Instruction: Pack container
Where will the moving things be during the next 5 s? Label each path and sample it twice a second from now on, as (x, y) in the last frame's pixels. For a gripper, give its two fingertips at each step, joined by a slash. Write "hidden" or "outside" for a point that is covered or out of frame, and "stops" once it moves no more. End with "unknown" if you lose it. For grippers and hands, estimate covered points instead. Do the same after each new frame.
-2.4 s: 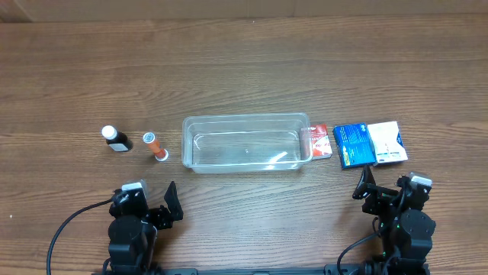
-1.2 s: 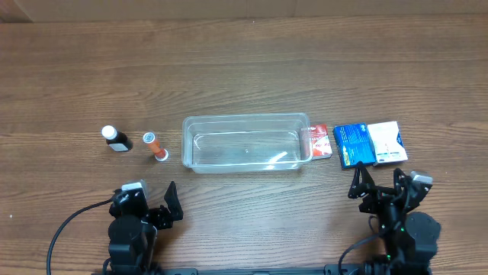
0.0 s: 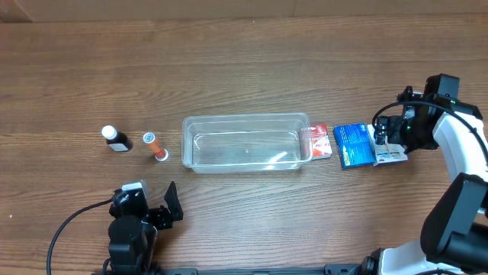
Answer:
white box: (387, 142) (387, 144) (336, 107) (301, 133) (286, 143) stops
blue box: (354, 145) (352, 145) (352, 144) (352, 144) (352, 144) (352, 144) (353, 150) (272, 135) (252, 136) (252, 142) (252, 144)
robot's right gripper: (373, 141)/(408, 141) (372, 149)/(397, 150) (323, 117)/(344, 115) (277, 145)/(298, 145) (283, 119)/(317, 117) (340, 136)/(373, 142) (339, 153)/(362, 158) (254, 135)/(280, 130) (245, 143)/(270, 143) (240, 146)/(269, 145) (279, 98)/(319, 101)

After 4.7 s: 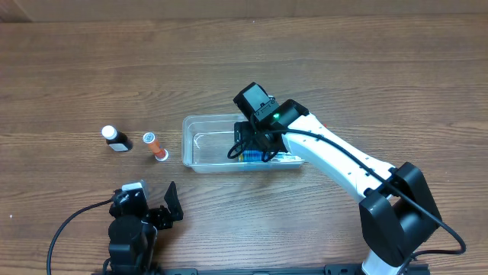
red box: (319, 141) (319, 141) (319, 141) (320, 144) (325, 147) (327, 150) (327, 150) (334, 152) (337, 153) (344, 153) (344, 129)
robot's right gripper: (241, 147)/(270, 144) (338, 97)/(375, 108) (320, 150)/(349, 156) (314, 143)/(345, 147) (333, 147)/(364, 156) (322, 136)/(356, 135) (318, 147)/(348, 148) (340, 149)/(369, 159) (320, 152)/(353, 144) (320, 157)/(349, 151) (345, 138)/(371, 139)

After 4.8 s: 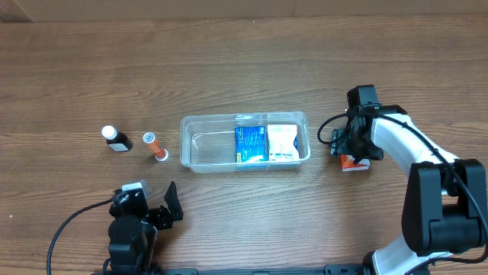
red box: (354, 154) (320, 109) (252, 132) (223, 143) stops
robot's right gripper: (337, 157)/(365, 157) (266, 113)/(292, 109) (214, 140)/(237, 135) (209, 144)/(234, 141) (217, 155)/(245, 151) (231, 134)/(271, 123) (365, 94)/(412, 109) (402, 100)/(450, 111) stops

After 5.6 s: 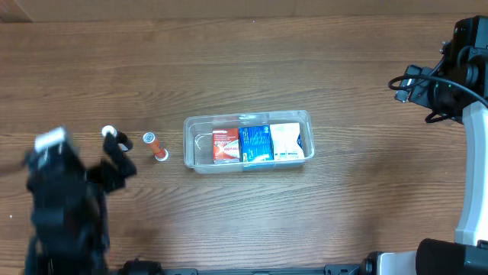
dark bottle with white cap: (117, 140) (117, 140) (117, 140) (139, 138) (167, 136) (195, 133) (201, 134) (201, 136) (201, 137) (201, 137) hidden
orange tube: (156, 147) (156, 147) (156, 147) (156, 147) (156, 147) (156, 147) (156, 147) (155, 147) (153, 148) (156, 105) (201, 152)
robot's left gripper: (60, 158)/(110, 134) (67, 137)/(108, 118) (90, 143)/(117, 130) (107, 136)/(114, 133) (163, 80)/(173, 79) (196, 122)/(204, 122) (192, 114)/(217, 115) (126, 128)/(151, 121) (145, 148)/(155, 146) (145, 113)/(155, 112) (194, 151)/(203, 152)

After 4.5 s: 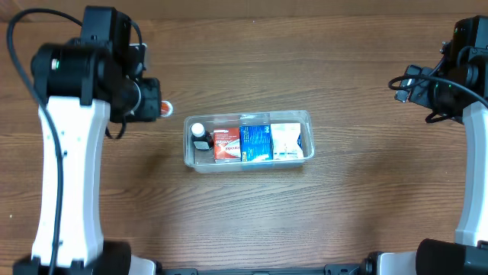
orange tube: (156, 105) (201, 152) stops
robot's left gripper: (145, 113)/(155, 112) (194, 151)/(203, 152) (192, 150)/(208, 152) (192, 149)/(199, 150) (193, 146)/(209, 148) (133, 104)/(172, 105) (54, 128)/(102, 104) (56, 128)/(103, 103) (56, 128)/(104, 103) (56, 128)/(104, 103) (58, 130)/(106, 107)
robot's right gripper: (400, 99)/(448, 110) (400, 99)/(448, 110) (400, 99)/(448, 110) (400, 99)/(448, 110) (400, 99)/(448, 110) (400, 99)/(448, 110) (400, 99)/(448, 110) (414, 131)/(477, 135) (352, 190)/(394, 189) (347, 182)/(386, 180) (347, 182)/(386, 180)

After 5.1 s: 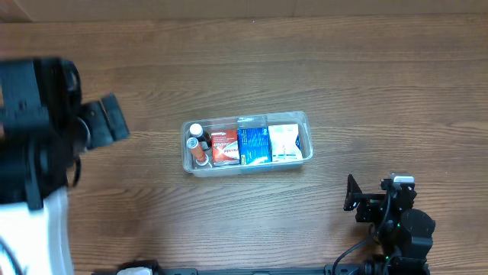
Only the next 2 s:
robot's left gripper: (63, 133)/(116, 115) (117, 188)/(160, 180) (138, 196)/(175, 190) stops

